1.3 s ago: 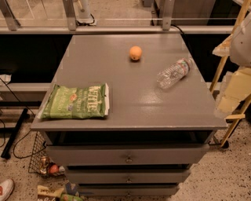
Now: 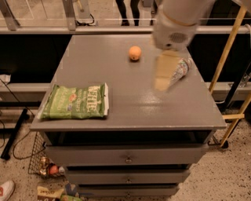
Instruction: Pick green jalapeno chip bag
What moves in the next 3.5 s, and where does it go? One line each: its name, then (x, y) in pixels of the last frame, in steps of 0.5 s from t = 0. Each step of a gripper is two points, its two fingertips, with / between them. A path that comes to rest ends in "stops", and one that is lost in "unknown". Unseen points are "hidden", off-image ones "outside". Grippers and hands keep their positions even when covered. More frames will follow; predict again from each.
robot gripper with yellow fingers: (160, 91)/(153, 41) (124, 95)/(114, 52) (120, 96)/(107, 55) (115, 99)/(100, 62) (110, 104)/(94, 69) (106, 106)/(90, 76) (102, 103)/(92, 83) (98, 99)/(93, 91)

